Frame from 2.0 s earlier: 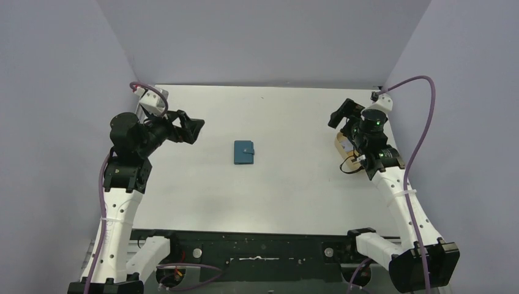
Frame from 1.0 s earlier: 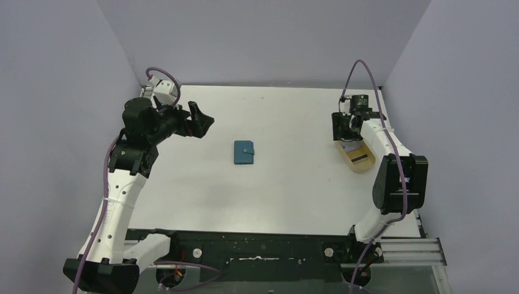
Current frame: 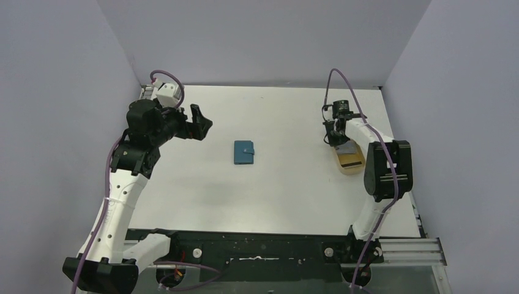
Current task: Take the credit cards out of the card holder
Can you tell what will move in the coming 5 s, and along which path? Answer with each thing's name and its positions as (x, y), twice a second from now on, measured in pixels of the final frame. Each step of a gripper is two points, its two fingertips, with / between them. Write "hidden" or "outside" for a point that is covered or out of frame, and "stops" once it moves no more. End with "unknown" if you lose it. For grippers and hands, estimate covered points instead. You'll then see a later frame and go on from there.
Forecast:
blue card holder: (244, 152) (244, 152) (242, 153) (240, 155) (240, 155) (240, 155) (242, 155) (247, 158) (257, 181) stops
tan oval tray with cards: (348, 153) (316, 146) (294, 143) (272, 141) (269, 138) (269, 139) (271, 137) stops
robot's left gripper: (187, 117)/(211, 122) (183, 122)/(207, 127) (176, 128)/(201, 131) (175, 130)/(200, 132) (193, 153)/(213, 148) (215, 162)/(232, 156) (230, 155)/(239, 151) (237, 154)/(238, 154) (251, 177)/(251, 177) stops
robot's right gripper: (332, 145)/(333, 145) (299, 141)/(300, 141) (271, 144)/(272, 143) (262, 149)/(262, 148) (261, 150)/(257, 132) (261, 141)/(262, 113) (261, 184)/(263, 158) (263, 188)/(266, 162) (255, 191)/(261, 172) (254, 187)/(259, 177) (257, 180)/(258, 179)

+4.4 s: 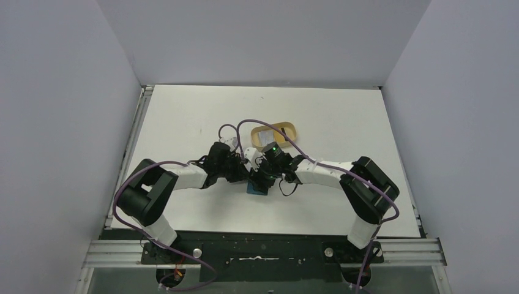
robot's left gripper: (251, 178)/(251, 177) (251, 178)/(252, 178) (251, 179)/(252, 179) (250, 177)/(251, 177) (248, 177)/(249, 176) (248, 177)/(249, 176) (247, 177)/(248, 176) (228, 176)/(248, 172) (235, 181)/(257, 186) (243, 180)/(265, 185) (249, 185)/(271, 190)
robot's right gripper: (254, 188)/(259, 177) (257, 180)/(258, 179) (270, 179)/(271, 177) (276, 181)/(293, 165) (261, 182)/(277, 171) (264, 175)/(272, 171) (271, 176)/(273, 175) (274, 179)/(276, 179) (277, 179)/(278, 178) (280, 177)/(282, 177) (282, 176)/(283, 175)

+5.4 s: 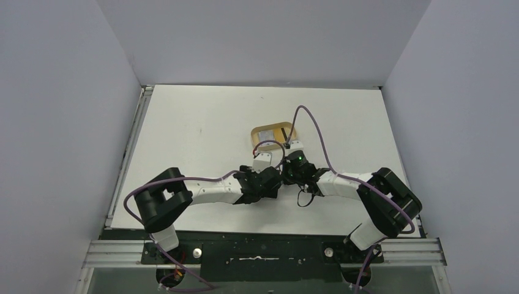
blue card holder: (268, 179) (268, 177) (268, 170) (268, 167) (268, 166) (271, 166) (270, 172) stops
robot's left gripper: (249, 185)/(271, 188) (245, 184)/(267, 186) (233, 175)/(256, 175) (225, 164)/(247, 163) (242, 156)/(262, 159) (242, 161)/(262, 164) (237, 180)/(257, 183) (245, 172)/(268, 174) (252, 166)/(275, 169) (255, 170)/(278, 171) (255, 173)/(277, 173)
robot's right gripper: (283, 175)/(284, 175) (283, 175)/(284, 175) (283, 175)/(284, 175) (282, 175)/(283, 175) (281, 175)/(282, 175) (282, 176)/(283, 176) (288, 168)/(289, 168) (286, 164)/(288, 163) stops

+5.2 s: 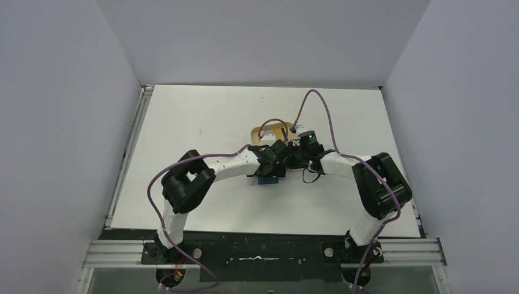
blue card holder: (268, 171) (266, 169) (264, 167) (265, 167) (265, 165) (266, 162) (268, 158) (268, 154) stops
robot's left gripper: (254, 173)/(277, 173) (250, 171)/(273, 170) (246, 172)/(269, 171) (247, 172)/(269, 173) (245, 167)/(268, 170) (242, 163)/(264, 166) (240, 155)/(262, 159) (238, 147)/(260, 149) (240, 137)/(262, 140) (244, 136)/(264, 138) (251, 149)/(259, 151)

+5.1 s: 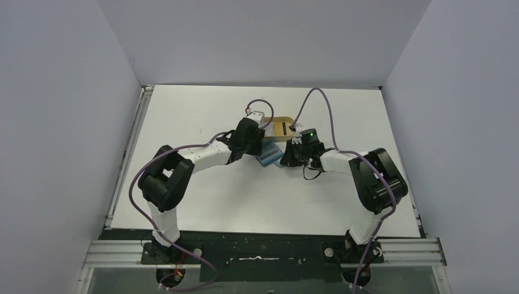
blue card holder: (268, 152) (268, 151) (263, 160) (252, 174) (246, 183) (251, 182) (265, 178) (273, 179) (274, 178) (274, 173) (272, 168)
robot's left gripper: (252, 146)/(260, 148) (257, 141)/(259, 142) (254, 149)/(254, 149) (230, 176)/(231, 176) (227, 184)/(228, 184) (235, 183)/(236, 183) (250, 179)/(251, 179) (255, 178)/(255, 178) (259, 177)/(259, 176) (261, 169)/(262, 169) (259, 163)/(260, 162)
robot's right gripper: (281, 162)/(282, 162) (281, 163)/(282, 163) (280, 167)/(281, 166) (275, 154)/(291, 150) (262, 124)/(272, 122) (267, 137)/(276, 134) (266, 113)/(289, 109) (259, 164)/(276, 163) (259, 171)/(273, 172) (259, 165)/(270, 168) (262, 164)/(267, 167)

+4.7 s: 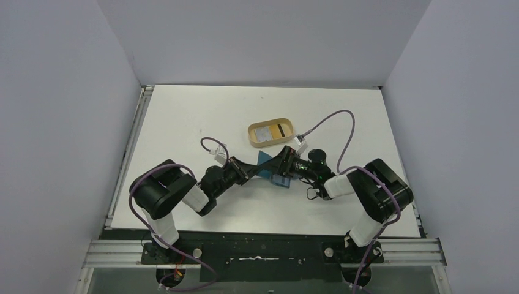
blue card holder: (273, 170) (271, 167) (271, 165) (270, 163) (272, 164) (274, 170) (270, 172) (269, 172) (272, 171) (270, 172) (265, 176)
robot's left gripper: (261, 166)/(261, 166) (259, 163)/(259, 163) (259, 162)/(259, 161) (262, 165)/(264, 163) (252, 167)/(254, 164) (251, 167)/(253, 164) (252, 170)/(254, 168) (241, 154)/(245, 151) (241, 165)/(248, 164) (249, 161)/(255, 161) (251, 153)/(257, 153)
robot's right gripper: (260, 165)/(269, 168) (261, 166)/(266, 169) (261, 163)/(265, 166) (263, 162)/(266, 164) (266, 163)/(269, 165) (267, 167)/(269, 168) (266, 170)/(269, 171) (266, 175)/(269, 176) (265, 179)/(267, 181) (260, 185)/(262, 185) (254, 195)/(256, 195)

